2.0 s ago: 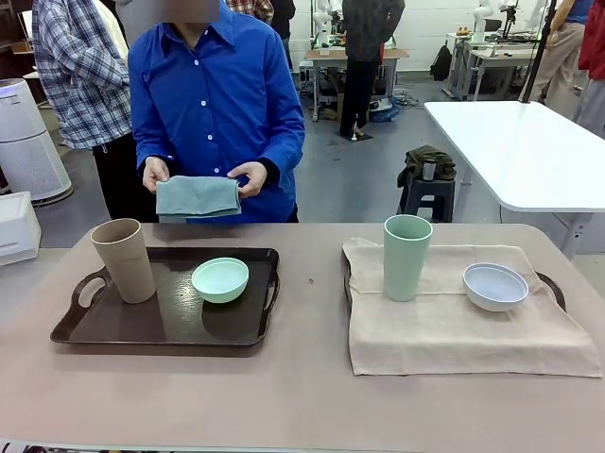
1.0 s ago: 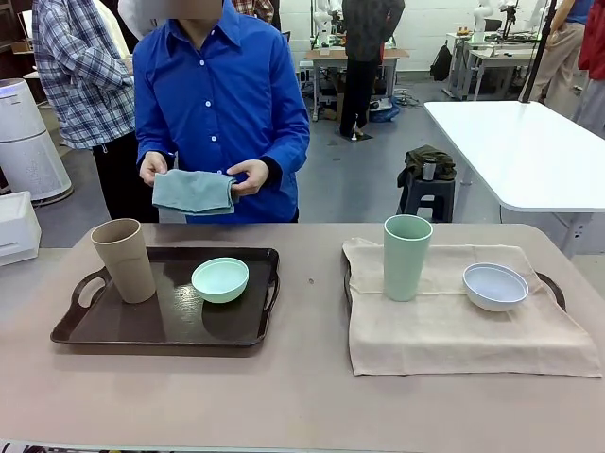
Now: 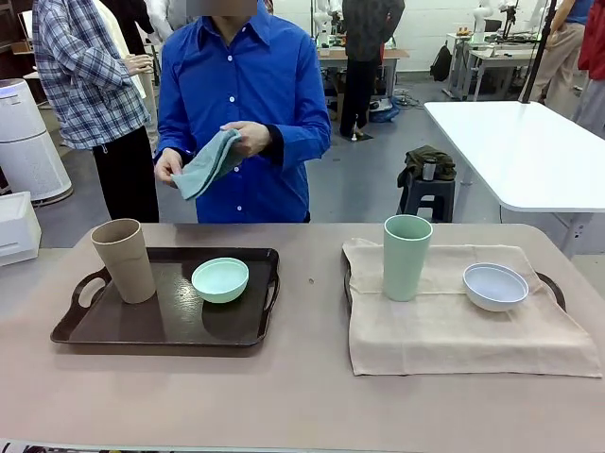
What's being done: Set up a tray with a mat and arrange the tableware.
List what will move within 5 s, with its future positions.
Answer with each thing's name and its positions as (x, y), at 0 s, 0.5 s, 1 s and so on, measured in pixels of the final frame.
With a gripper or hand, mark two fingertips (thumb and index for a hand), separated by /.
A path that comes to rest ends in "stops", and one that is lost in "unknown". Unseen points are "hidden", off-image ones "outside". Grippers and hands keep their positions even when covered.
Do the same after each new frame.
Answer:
teal cloth mat: (208, 165) (227, 173) (225, 175) (224, 174) (227, 176) (224, 175) (226, 173) (229, 172) (200, 155) (203, 147) (210, 150)
hand on the left: (179, 174)/(175, 182) (208, 149)/(209, 156) (207, 126)/(207, 143) (212, 129)/(209, 141) (216, 128)/(212, 140) (211, 131)/(209, 142) (185, 132)/(182, 143) (159, 133)/(155, 144) (153, 98)/(151, 111) (187, 70)/(184, 80) (213, 66)/(208, 76)
hand on the right: (221, 127)/(232, 140) (217, 129)/(223, 141) (214, 135)/(216, 144) (213, 127)/(218, 144) (217, 132)/(220, 143) (222, 133)/(223, 144) (258, 133)/(261, 143) (294, 132)/(299, 143) outside outside (223, 116)/(219, 127)
robot's left gripper: outside (10, 156)/outside outside outside outside (16, 157)/(50, 132) (4, 161)/(48, 140) (21, 174)/(65, 153) (33, 198)/(75, 175) (49, 218)/(84, 198) (51, 218)/(85, 197)
robot's right gripper: outside (593, 230)/(559, 184) (483, 189)/(445, 154) (464, 178)/(427, 146) (452, 174)/(411, 156) (330, 190)/(297, 190) (317, 195)/(289, 196) (309, 210)/(281, 212) (269, 236)/(234, 236) (268, 238)/(227, 240) (269, 240)/(228, 242)

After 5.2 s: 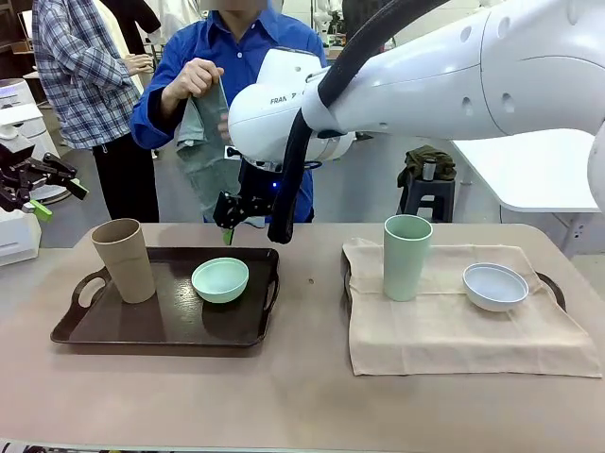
teal cloth mat: (214, 154) (223, 154) (225, 155) (225, 154) (222, 156) (218, 158) (217, 160) (222, 166) (223, 172) (229, 173) (236, 171)
hand on the left: (221, 71)/(215, 81) (216, 77)/(212, 91) (205, 118)/(203, 125) (204, 88)/(202, 98) (206, 91)/(201, 101) (207, 95)/(200, 104) (209, 98)/(201, 108) (213, 103)/(207, 113) (214, 112)/(208, 119) (202, 108)/(202, 118) (185, 109)/(183, 120)
hand on the right: (223, 116)/(219, 127) (216, 88)/(218, 98) (233, 89)/(233, 96) outside outside outside (210, 102)/(209, 111) (217, 109)/(215, 117) (226, 115)/(225, 123) (253, 113)/(256, 122) (281, 114)/(280, 122)
robot's left gripper: (51, 218)/(85, 197) (61, 232)/(90, 209) (88, 252)/(109, 226) (94, 268)/(118, 243) (93, 271)/(118, 248) (99, 273)/(123, 251) (107, 276)/(130, 254) (122, 272)/(135, 258) (120, 272)/(138, 252) (132, 267)/(136, 262) (120, 271)/(138, 251)
robot's right gripper: (270, 240)/(229, 243) (283, 256)/(241, 260) (275, 268)/(233, 272) (274, 270)/(233, 274) (269, 280)/(229, 284) (269, 280)/(228, 285) (267, 280)/(227, 285) (251, 286)/(235, 289) (245, 288)/(240, 289) (240, 279)/(236, 279) (240, 279)/(237, 279)

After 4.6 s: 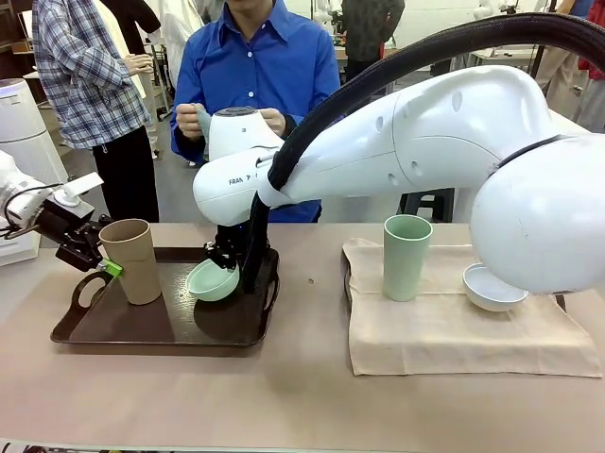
brown cup: (131, 261) (127, 252) (107, 227) (82, 197) stops
mint green bowl: (214, 279) (215, 279) (223, 251) (233, 216) (233, 219) (230, 214) stops
teal cloth mat: (231, 173) (237, 171) (221, 171) (200, 172) (182, 213) (171, 256) (170, 282) (167, 304) (169, 303) stops
hand on the left: (199, 108)/(200, 118) (181, 109)/(178, 121) (150, 112)/(148, 125) (115, 115)/(116, 129) (82, 189)/(83, 199) (47, 258)/(59, 269) (34, 290)/(33, 299) (50, 298)/(40, 312) (96, 265)/(87, 276) (141, 231)/(134, 240) (179, 205)/(172, 212)
hand on the right: (259, 112)/(263, 122) (287, 114)/(285, 123) outside outside outside (260, 267)/(251, 279) (258, 295)/(255, 307) (265, 295)/(275, 311) (278, 261)/(284, 276) (291, 227)/(293, 241) (303, 201)/(302, 214)
robot's left gripper: (130, 267)/(135, 261) (119, 268)/(137, 247) (92, 231)/(114, 206) (70, 216)/(94, 188) stops
robot's right gripper: (240, 279)/(236, 279) (240, 278)/(237, 279) (261, 241)/(257, 242) (266, 219)/(262, 219) stops

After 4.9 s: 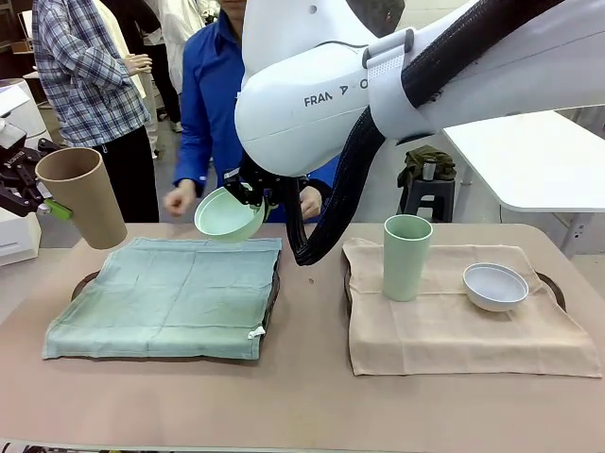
brown cup: (83, 197) (92, 210) (100, 223) (112, 230) (119, 243) (126, 250) (132, 252) (138, 253) (142, 254) stops
mint green bowl: (230, 214) (221, 225) (213, 235) (205, 252) (211, 263) (217, 266) (226, 272) (234, 277) (240, 279) (244, 279) (245, 278)
teal cloth mat: (173, 300) (173, 300) (173, 300) (173, 300) (173, 300) (173, 300) (176, 301) (179, 301) (182, 301) (187, 300) (188, 300)
dark brown tray: (171, 296) (171, 296) (171, 296) (171, 296) (171, 296) (171, 296) (175, 297) (178, 297) (182, 297) (187, 296) (188, 296)
hand on the left: (178, 204)/(171, 210) (183, 211)/(177, 218) (188, 218)/(182, 226) (191, 221)/(185, 227) (204, 219)/(199, 227) (227, 217)/(219, 226) (224, 217)/(215, 225) stops
hand on the right: (302, 199)/(300, 212) (311, 208)/(313, 219) (320, 217)/(325, 225) (321, 218)/(328, 226) (331, 219)/(337, 226) (350, 218)/(354, 225) outside outside outside (336, 218)/(341, 226) outside
robot's left gripper: (71, 216)/(95, 188) (71, 216)/(95, 188) (86, 234)/(108, 210) (100, 243)/(121, 222) (107, 257)/(129, 235) (113, 263)/(135, 241) (117, 267)/(139, 245) (116, 269)/(139, 245) (110, 264)/(129, 241) (87, 257)/(98, 237) (78, 224)/(63, 207)
robot's right gripper: (263, 216)/(259, 217) (263, 216)/(259, 217) (247, 233)/(243, 233) (234, 257)/(231, 257) (237, 269)/(234, 269) (243, 272)/(239, 272) (252, 279)/(246, 278) (263, 285)/(244, 283) (292, 271)/(252, 276) (300, 251)/(254, 257) (348, 226)/(296, 234)

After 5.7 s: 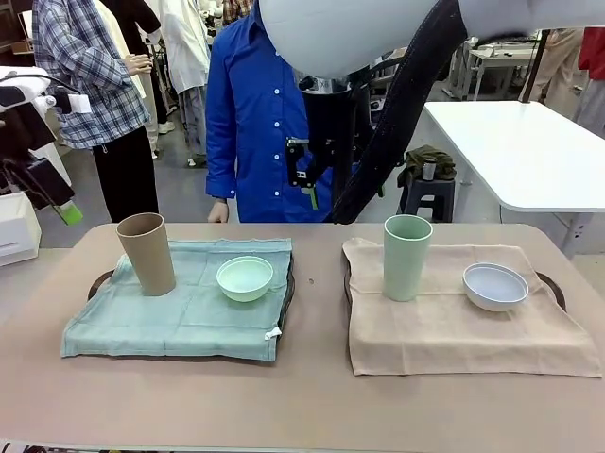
hand on the left: (225, 218)/(216, 225) (227, 218)/(219, 225) (211, 220)/(200, 226) (180, 220)/(170, 226) outside outside (184, 222)/(177, 229) (190, 222)/(182, 230) (191, 223)/(184, 230) (140, 215)/(136, 223) (107, 210)/(108, 218)
robot's left gripper: (76, 219)/(49, 205) (76, 217)/(49, 202) (76, 217)/(49, 203) (76, 218)/(49, 203) (76, 218)/(49, 203) (85, 218)/(64, 214) (67, 160)/(65, 181) (19, 141)/(27, 178) (21, 141)/(28, 179) (13, 145)/(22, 190) outside/(9, 185)
robot's right gripper: (377, 193)/(318, 203) (377, 195)/(318, 205) (376, 194)/(317, 204) (376, 194)/(317, 204) (377, 194)/(318, 205) (419, 186)/(362, 185) (502, 192)/(455, 156) (565, 187)/(526, 137) (567, 188)/(526, 139) (586, 208)/(556, 153) outside

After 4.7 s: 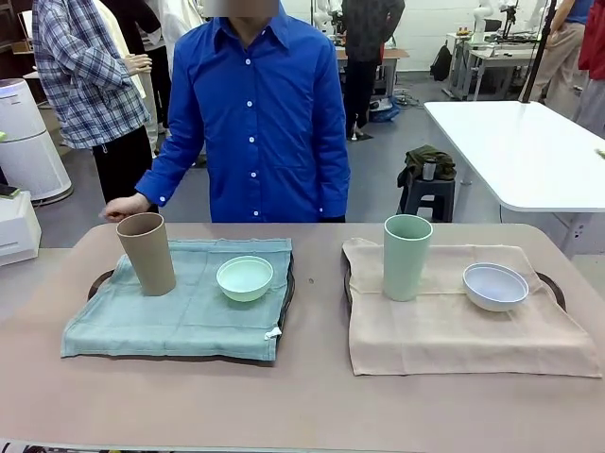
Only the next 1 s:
hand on the left: (106, 210)/(104, 218) (107, 210)/(111, 218) (150, 199)/(154, 210)
robot's left gripper: (0, 140)/(16, 192) outside/(4, 187) outside/(1, 205)
robot's right gripper: outside/(603, 160) outside outside

